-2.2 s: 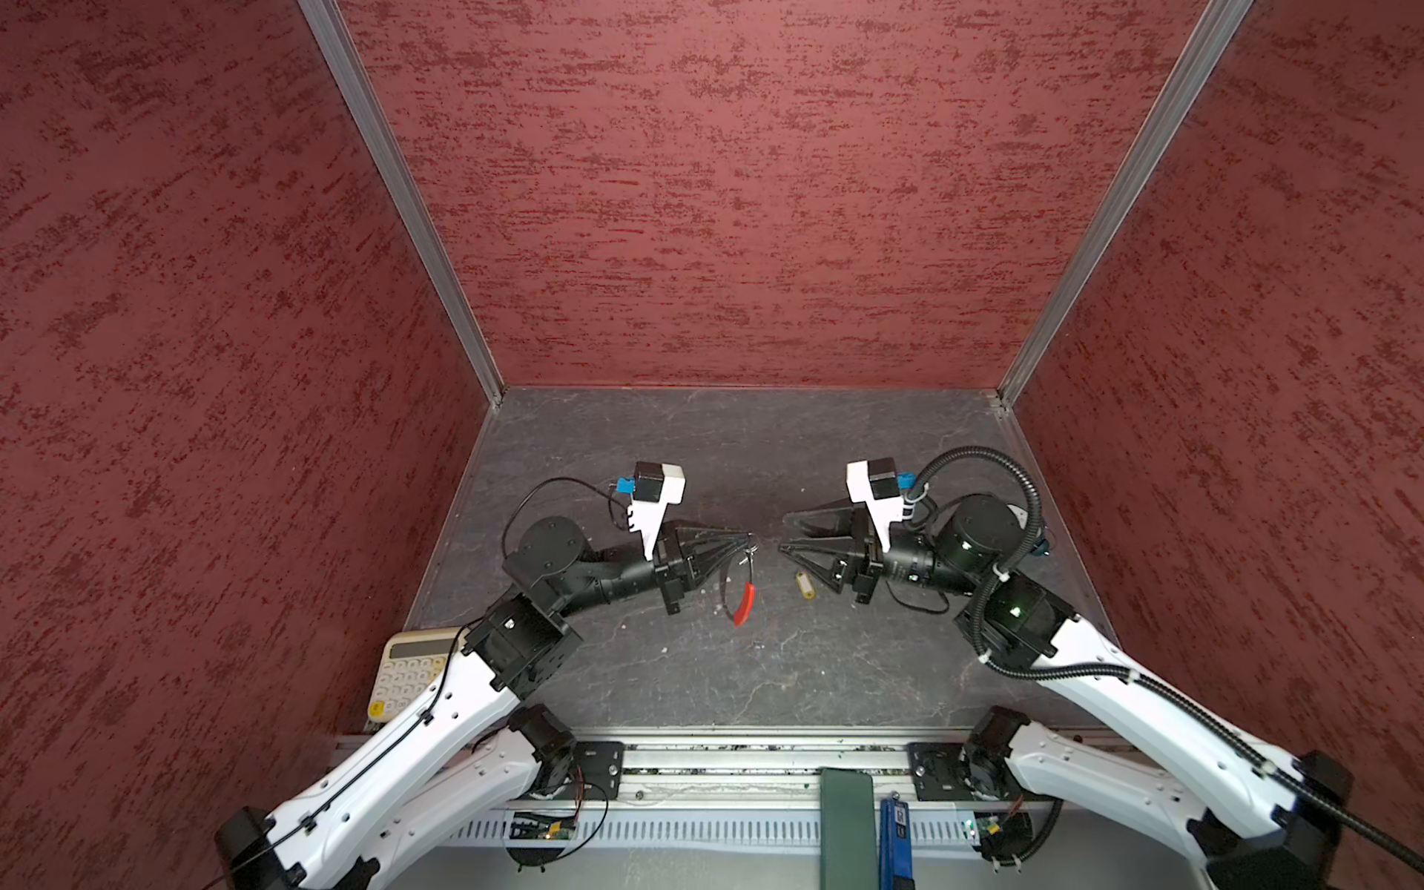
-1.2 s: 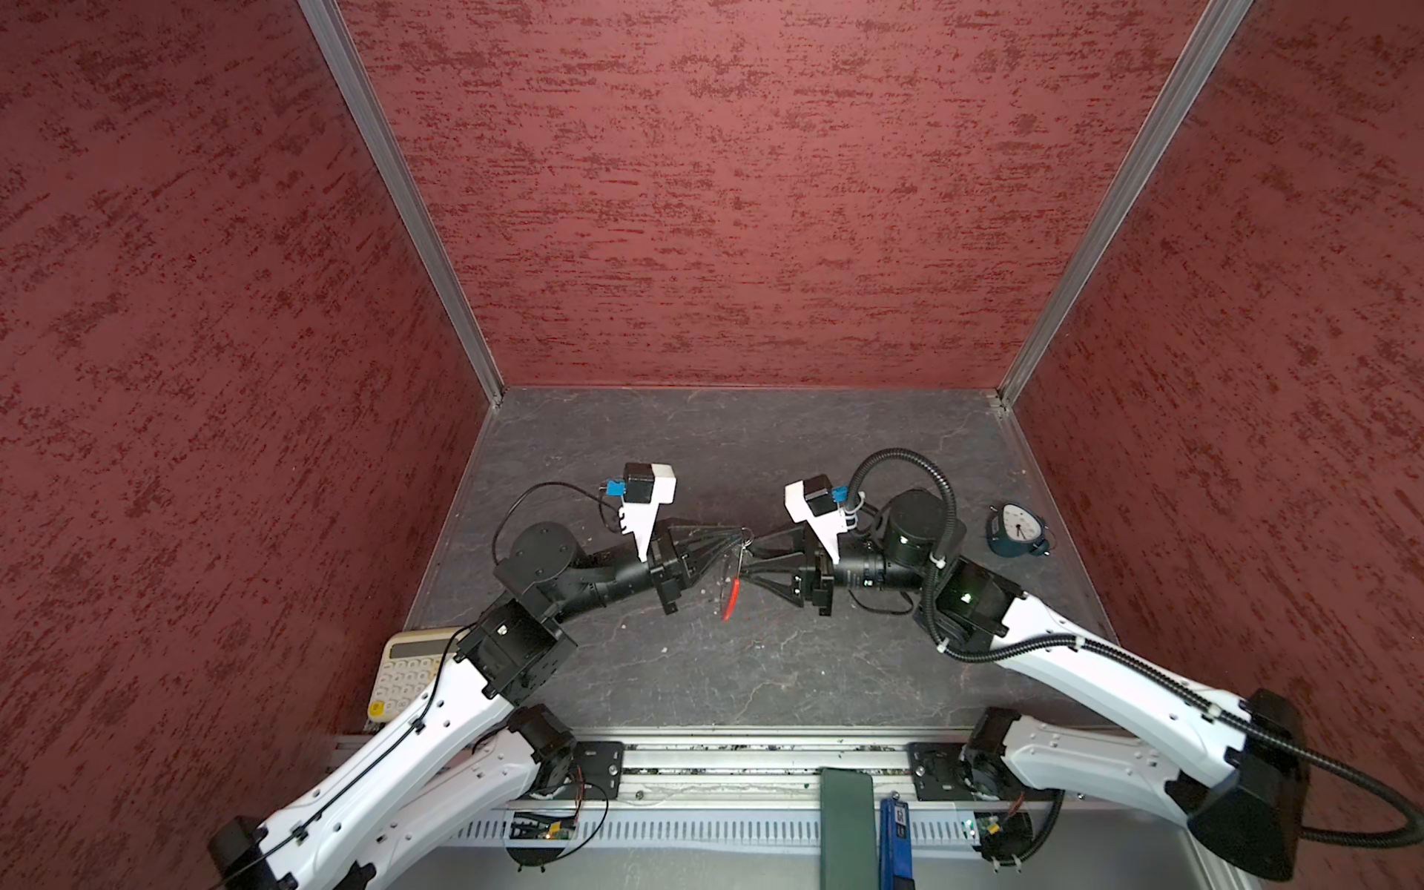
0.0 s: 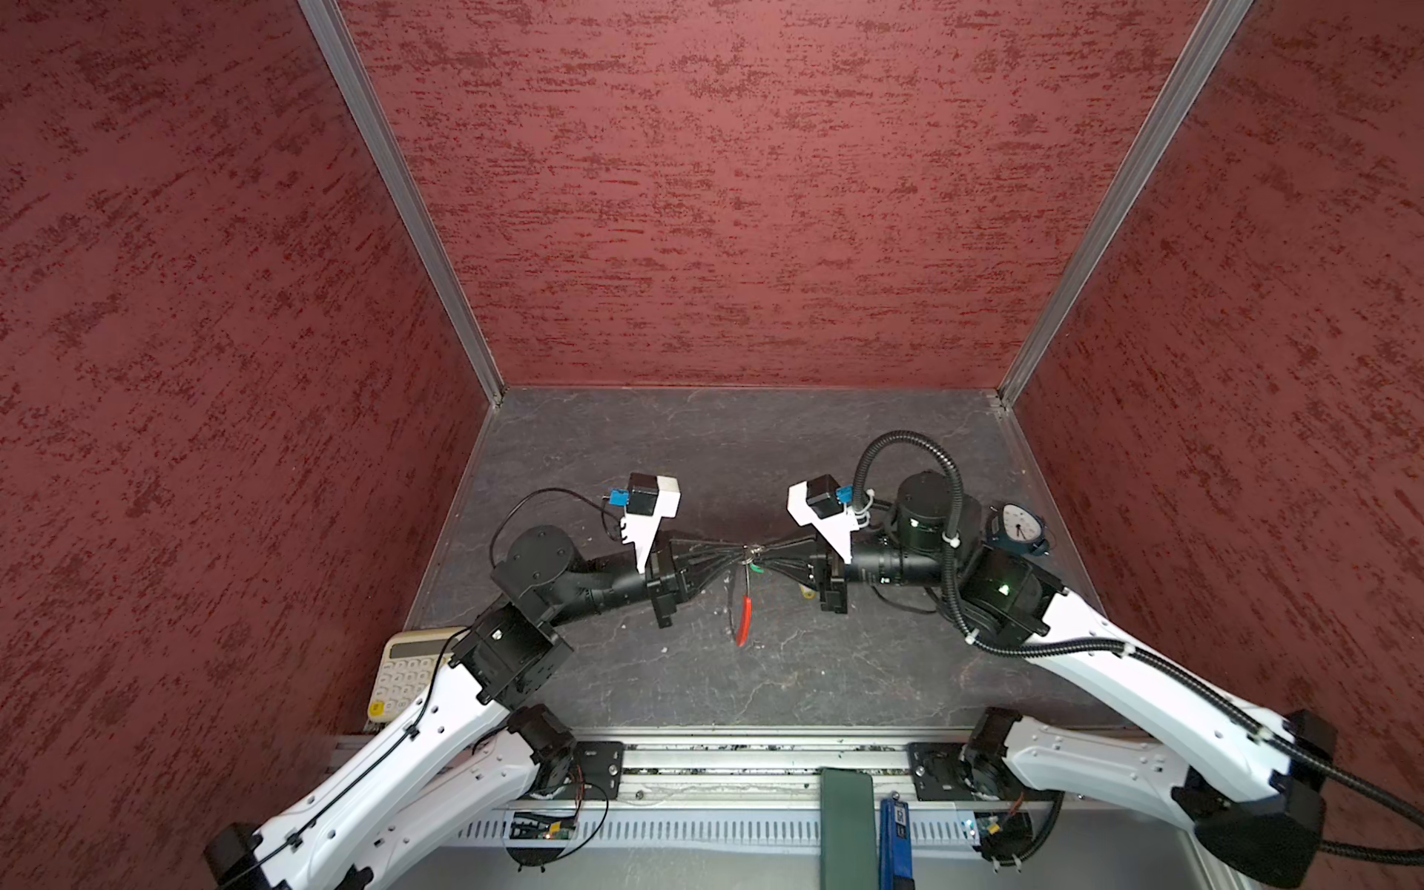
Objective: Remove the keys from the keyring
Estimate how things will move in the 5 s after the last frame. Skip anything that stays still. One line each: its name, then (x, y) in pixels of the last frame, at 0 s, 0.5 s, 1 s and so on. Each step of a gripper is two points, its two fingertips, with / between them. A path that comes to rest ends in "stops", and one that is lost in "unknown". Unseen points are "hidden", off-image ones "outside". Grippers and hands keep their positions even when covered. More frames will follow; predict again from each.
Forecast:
robot's left gripper: (743, 551)/(743, 551) (747, 558)/(747, 559) (747, 555)/(747, 555) (738, 545)/(738, 546) (736, 540)/(736, 541) (729, 538)/(729, 538) (725, 537)/(725, 538) (724, 535)/(724, 536) (724, 534)/(724, 535) (721, 527)/(727, 541) (736, 539)/(742, 551)
robot's right gripper: (754, 556)/(754, 555) (757, 554)/(757, 553) (750, 562)/(750, 561) (738, 572)/(738, 571) (750, 579)/(753, 550) (757, 528)/(762, 496) (740, 538)/(740, 512) (733, 543)/(732, 536) (731, 542)/(731, 542) (745, 547)/(745, 547) (759, 564)/(759, 564)

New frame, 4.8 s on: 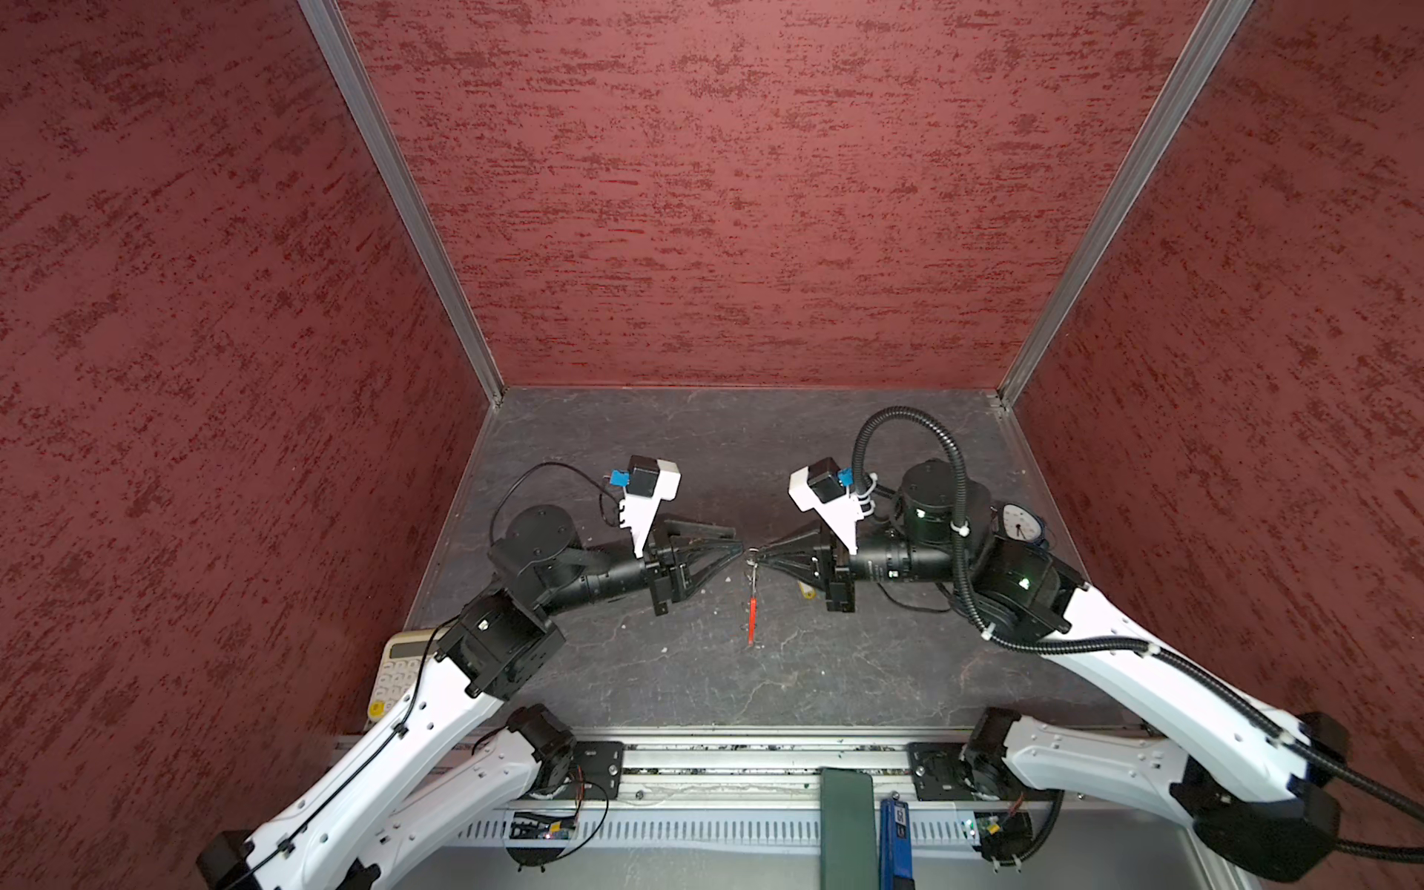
large keyring with red grip: (752, 601) (754, 607) (752, 610) (754, 611) (750, 610) (740, 605) (739, 601) (736, 601) (729, 601) (722, 599) (732, 606)
robot's left gripper: (735, 534)/(741, 547) (747, 553)/(751, 563) (751, 566)/(752, 569) (750, 566)/(750, 566) (741, 569)/(741, 569) (731, 563)/(731, 564) (731, 555)/(731, 556) (727, 553)/(727, 554) stops
robot's right gripper: (756, 559)/(756, 559) (759, 566)/(759, 566) (758, 568)/(758, 568) (756, 564)/(760, 550) (757, 579)/(761, 546) (755, 587)/(754, 549) (750, 581)/(748, 542) (736, 561)/(734, 534) (726, 553)/(725, 544) (723, 556)/(723, 556) (736, 566)/(736, 566)

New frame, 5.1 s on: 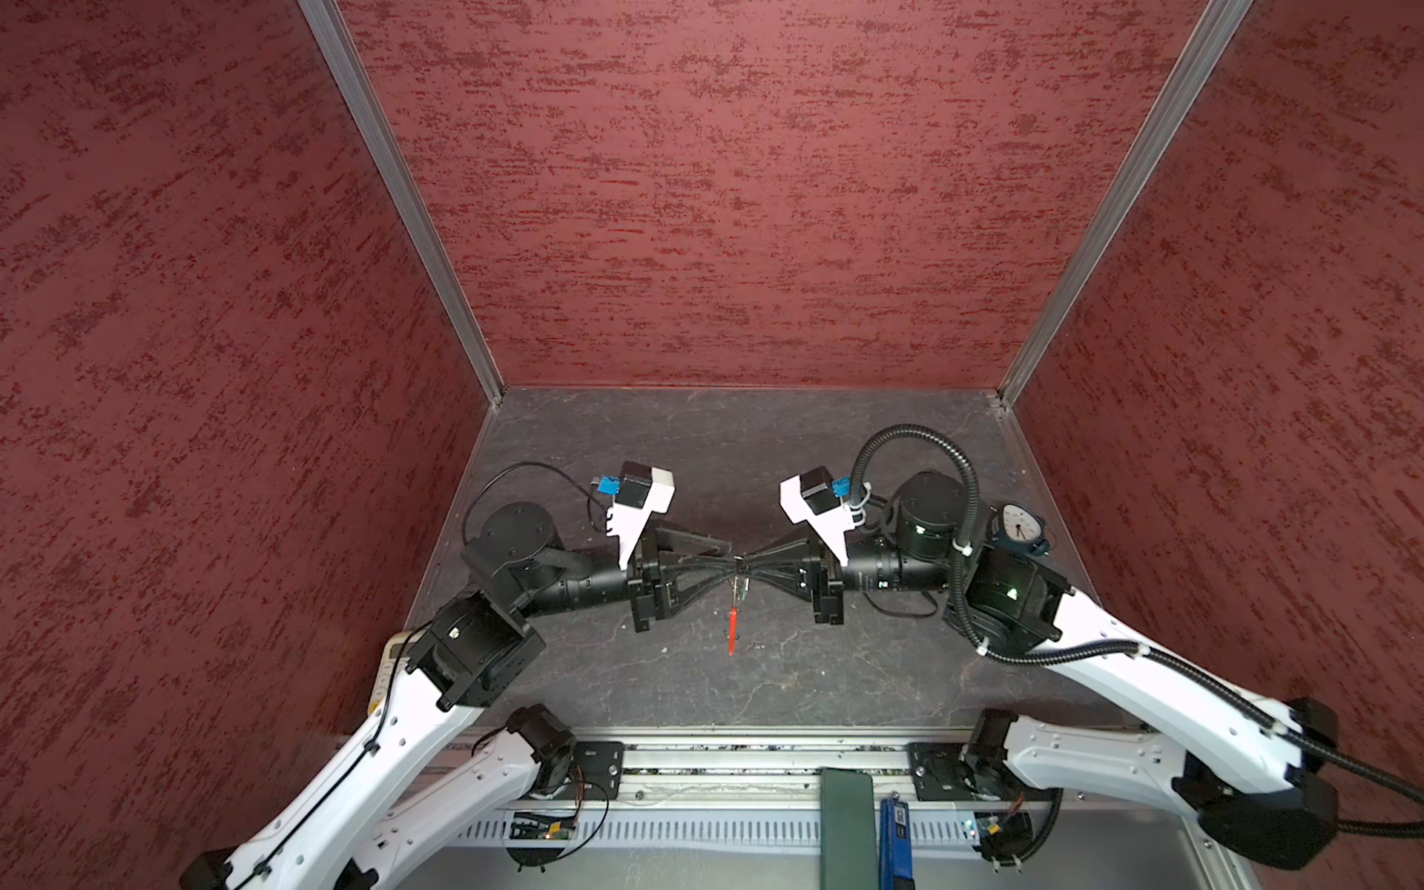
large keyring with red grip: (734, 607) (738, 617) (743, 620) (741, 613) (741, 594) (741, 587) (742, 586) (732, 584) (713, 587) (738, 585) (738, 603)
key with green tag: (741, 585) (749, 593) (752, 594) (745, 583) (741, 563) (743, 550) (734, 563) (729, 566) (732, 566) (732, 575) (735, 580)
robot's left gripper: (732, 547)/(737, 567) (741, 568)/(743, 575) (744, 574)/(744, 575) (734, 566)/(734, 566) (728, 547)/(728, 548) (730, 542)/(730, 542) (723, 538)/(723, 539) (724, 538)/(725, 538) (719, 545)/(719, 546) stops
robot's right gripper: (737, 569)/(737, 569) (742, 577)/(742, 577) (746, 579)/(746, 579) (752, 575)/(757, 544) (747, 576)/(750, 542) (735, 565)/(737, 549) (732, 563)/(732, 562) (725, 570)/(725, 569) (759, 581)/(766, 543) (745, 571)/(744, 537) (737, 561)/(735, 546)

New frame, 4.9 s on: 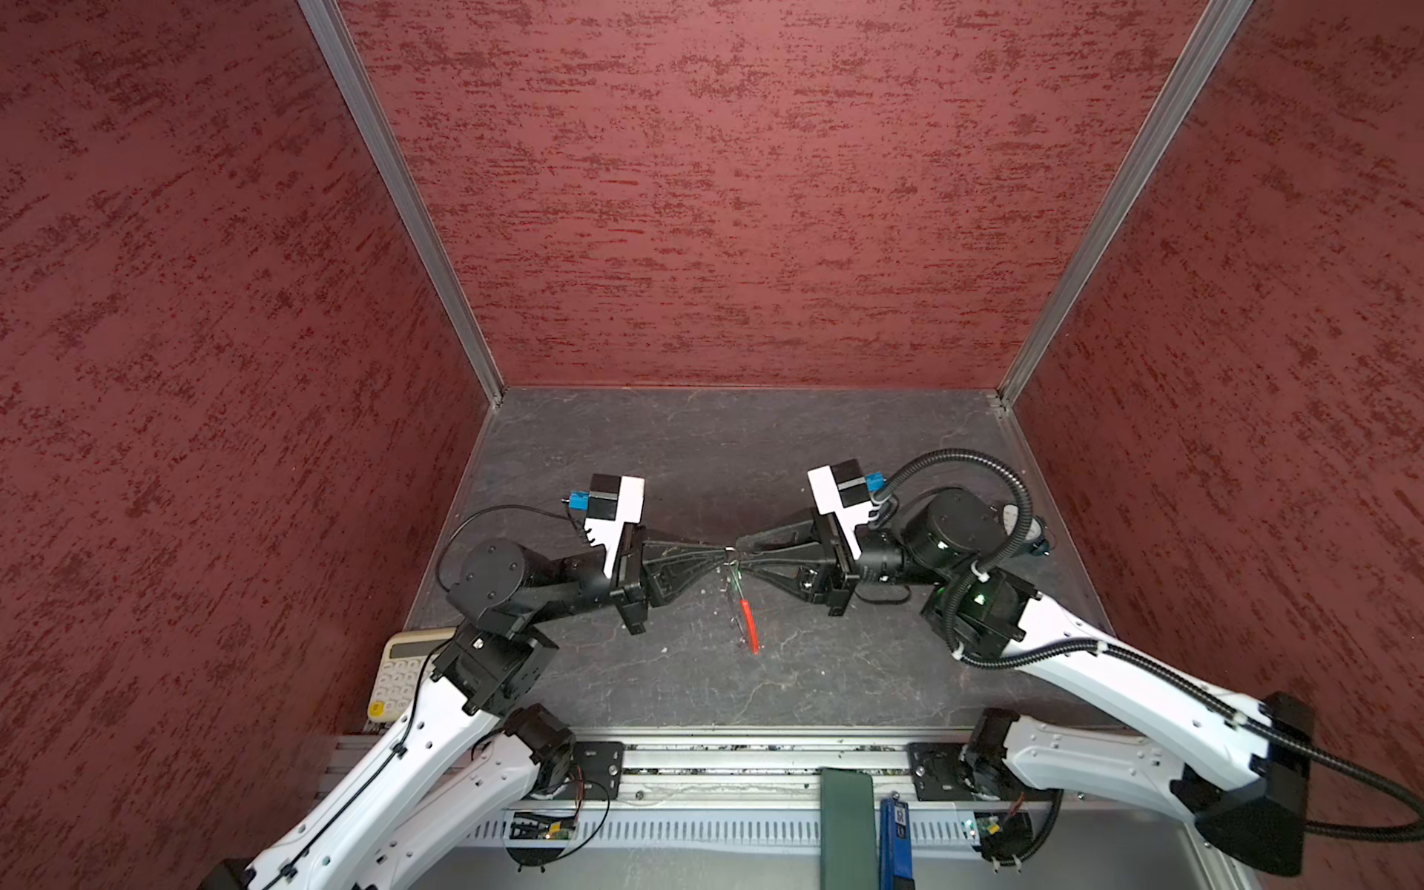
robot's right gripper: (739, 561)/(737, 543) (734, 558)/(734, 554) (734, 558)/(734, 558) (742, 568)/(742, 568) (746, 567)/(746, 567) (748, 571)/(748, 571) (745, 571)/(745, 571) (743, 571)/(749, 547) (743, 561)/(749, 533) (719, 571)/(724, 541) (714, 569)/(715, 556)

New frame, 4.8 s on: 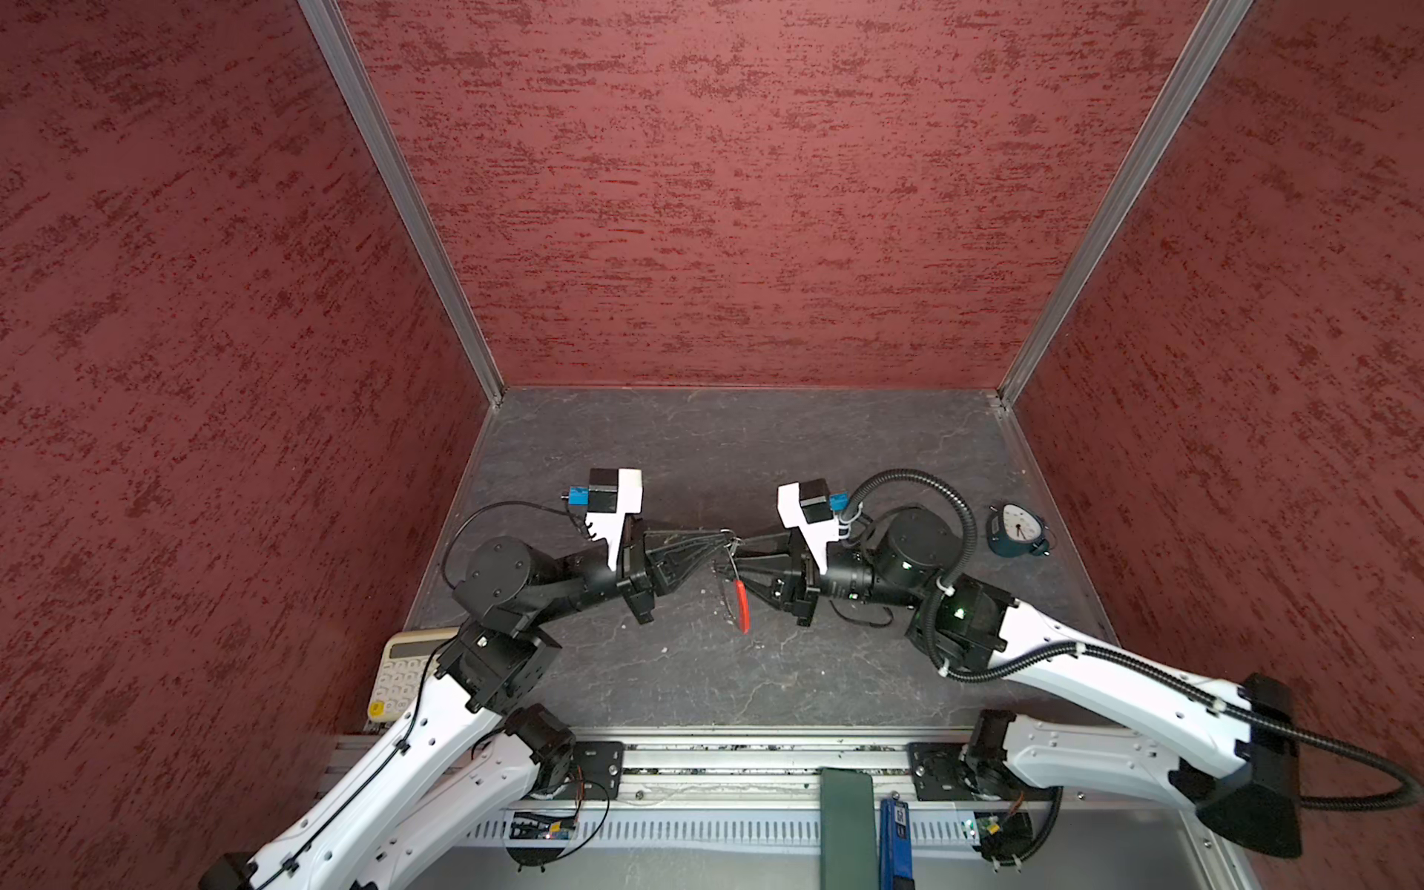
large keyring with red grip: (734, 585) (705, 592) (705, 581) (708, 592) (711, 601) (716, 601) (736, 604) (733, 610) (739, 615) stops
key with green tag: (730, 558) (719, 565) (730, 561) (734, 569) (735, 577) (730, 578) (743, 580) (746, 587) (751, 595) stops
robot's left gripper: (725, 536)/(725, 536) (722, 535)/(722, 536) (722, 543)/(722, 543) (723, 552)/(723, 553) (722, 551)/(722, 552) (721, 548)/(721, 548) (715, 539)/(718, 556) (729, 560)/(732, 572) (728, 568)/(731, 578) (732, 578)/(733, 582) (735, 582)/(735, 584)
robot's right gripper: (716, 568)/(718, 551) (707, 575)/(708, 564) (715, 597)/(720, 569) (740, 546)/(743, 520) (728, 550)/(727, 542) (724, 552)/(724, 552) (733, 562)/(733, 562) (741, 567)/(741, 567) stops

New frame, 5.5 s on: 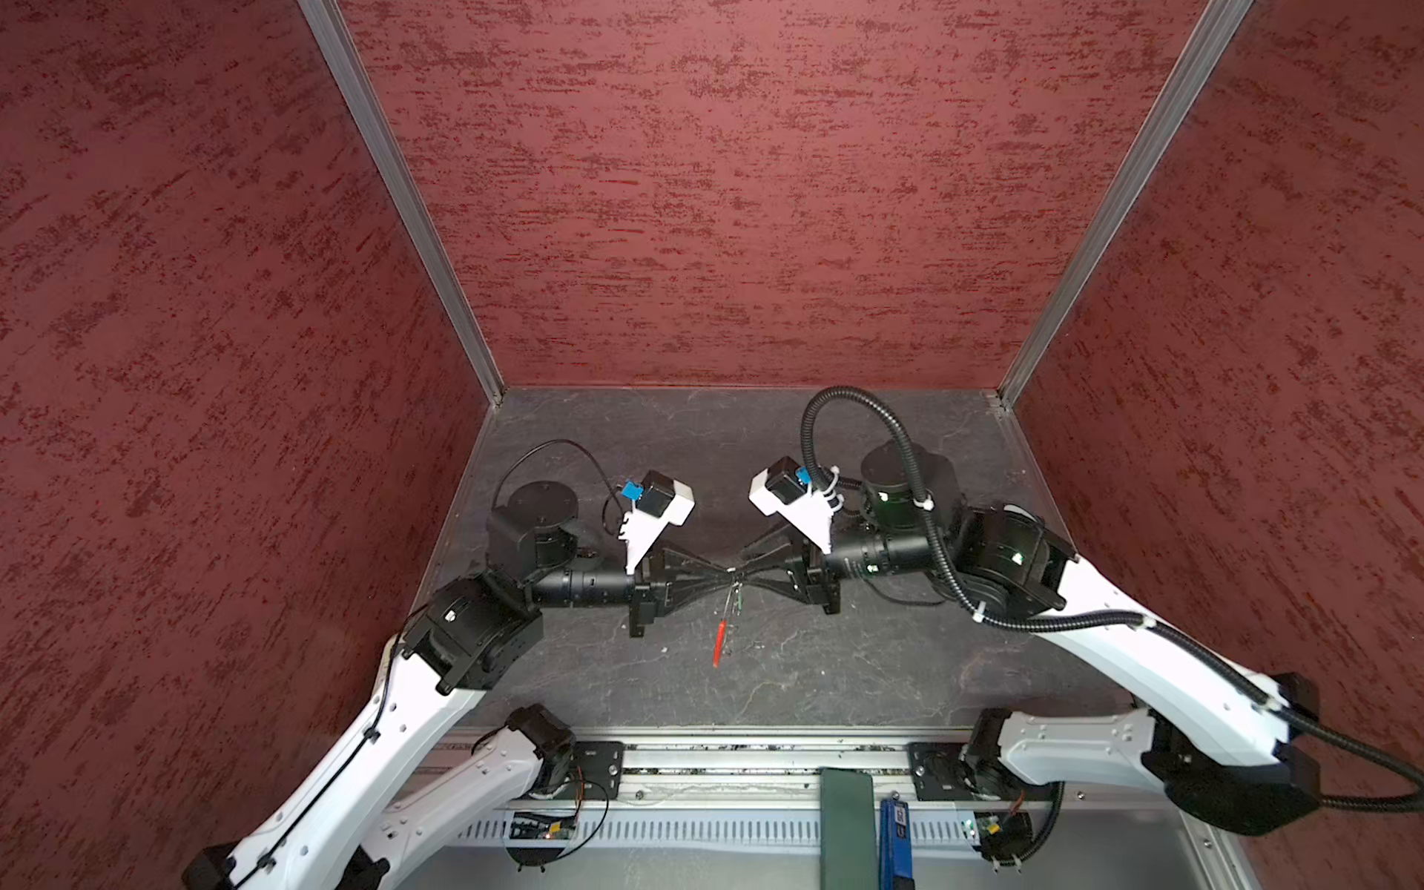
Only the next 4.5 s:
large keyring with red grip: (723, 621) (718, 613) (715, 607) (712, 600) (702, 588) (690, 575) (688, 566) (689, 561) (698, 561) (704, 562)
key with green tag: (734, 601) (729, 580) (728, 567) (728, 559) (734, 548) (745, 534) (752, 541) (756, 550) hidden (750, 585)
robot's left gripper: (730, 578)/(730, 579) (716, 563)/(716, 564) (716, 552)/(716, 553) (715, 547)/(715, 547) (714, 535)/(714, 536) (705, 530)/(705, 531) (683, 516)/(683, 516) stops
robot's right gripper: (737, 574)/(740, 557) (739, 580)/(743, 546) (728, 584)/(728, 550) (717, 568)/(717, 565) (703, 580)/(703, 580) (730, 557)/(731, 556) (768, 520)/(768, 519) (752, 564)/(752, 564) (758, 581)/(758, 581) (754, 561)/(774, 555)

